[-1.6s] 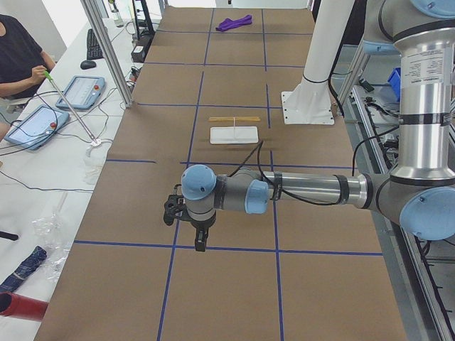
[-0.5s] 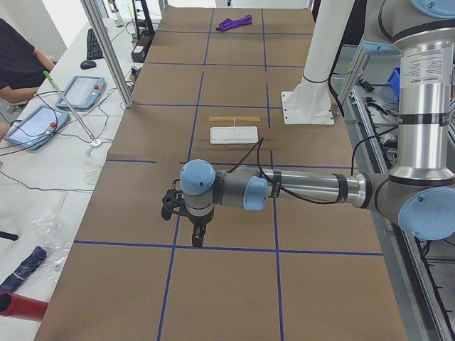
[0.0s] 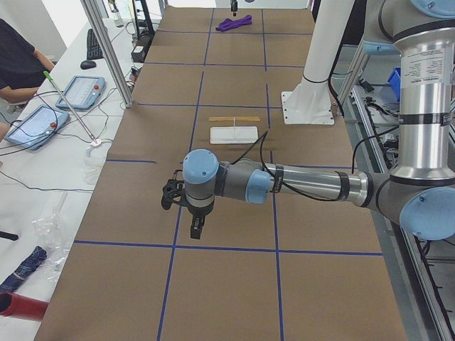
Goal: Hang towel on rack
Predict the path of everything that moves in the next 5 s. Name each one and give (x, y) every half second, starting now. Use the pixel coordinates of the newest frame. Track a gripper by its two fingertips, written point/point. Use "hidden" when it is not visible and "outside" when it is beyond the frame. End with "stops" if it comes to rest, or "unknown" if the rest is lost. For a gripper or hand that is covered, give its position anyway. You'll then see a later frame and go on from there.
purple towel: (234, 23) (234, 23) (234, 24) (232, 24) (231, 25) (221, 23) (209, 21) (198, 19) (196, 39) (206, 57) (213, 61)
robot's left gripper: (198, 234)/(204, 209) (197, 230)/(204, 206) (197, 230)/(204, 205) (198, 231)/(204, 206) (197, 230)/(204, 206) (196, 228)/(203, 204) (187, 222)/(197, 198) (170, 197)/(181, 176) (160, 154)/(169, 135) (175, 116)/(177, 96) (196, 89)/(190, 70)
robot's right gripper: (235, 17)/(232, 12) (237, 23)/(234, 18) (239, 26)/(236, 21) (239, 26)/(236, 23) (236, 25)/(235, 25) (226, 16)/(225, 15) (210, 6)/(210, 6) (198, 15)/(198, 15) (197, 34)/(197, 34) (205, 52)/(204, 52) (214, 58)/(214, 58)

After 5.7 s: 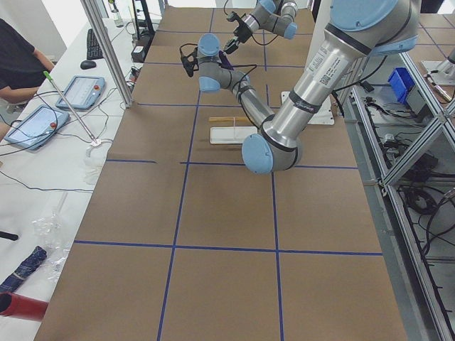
purple towel: (219, 63) (219, 64) (219, 65) (219, 68) (217, 75) (212, 78) (209, 80) (209, 75) (213, 77) (220, 90) (228, 102)
robot's left gripper: (208, 77)/(201, 60) (212, 73)/(205, 56) (210, 68)/(207, 59) (208, 63)/(208, 62) (208, 62)/(208, 62) (207, 61)/(207, 60) (202, 57)/(202, 56) (197, 51)/(197, 51) (208, 55)/(208, 55) (216, 70)/(215, 70) (219, 88)/(219, 88)
robot's right gripper: (220, 58)/(219, 58) (220, 57)/(220, 57) (221, 56)/(221, 56) (222, 57)/(222, 57) (227, 58)/(225, 58) (234, 58)/(231, 55) (245, 50)/(241, 43) (243, 32)/(239, 23) (235, 16)/(230, 7) (229, 9)/(226, 0) (227, 8)/outside

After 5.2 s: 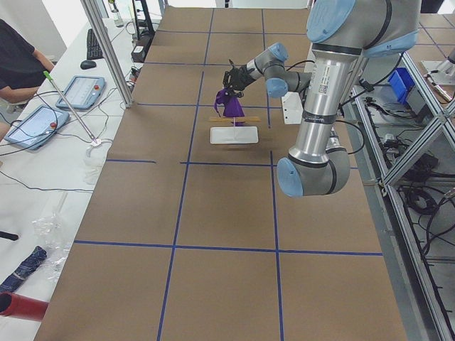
purple towel: (230, 106) (228, 114) (226, 122) (226, 124) (227, 127) stops
robot's left gripper: (220, 93)/(220, 92) (222, 112)/(222, 112) (224, 125)/(223, 124) (228, 131)/(228, 130) (232, 138)/(229, 133) (236, 136)/(227, 121) (219, 130)/(214, 114) (197, 143)/(199, 128) (179, 175)/(187, 158) (174, 229)/(186, 207) (182, 250)/(192, 226)

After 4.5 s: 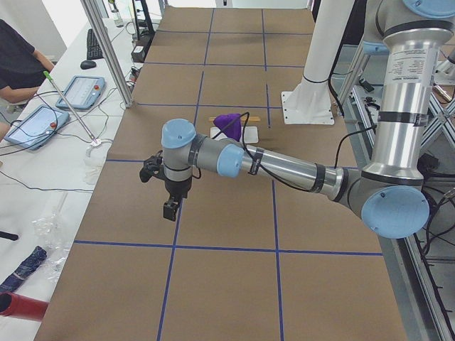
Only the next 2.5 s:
robot's left gripper: (174, 227)/(185, 206) (181, 249)/(192, 226) (188, 255)/(197, 230) stops

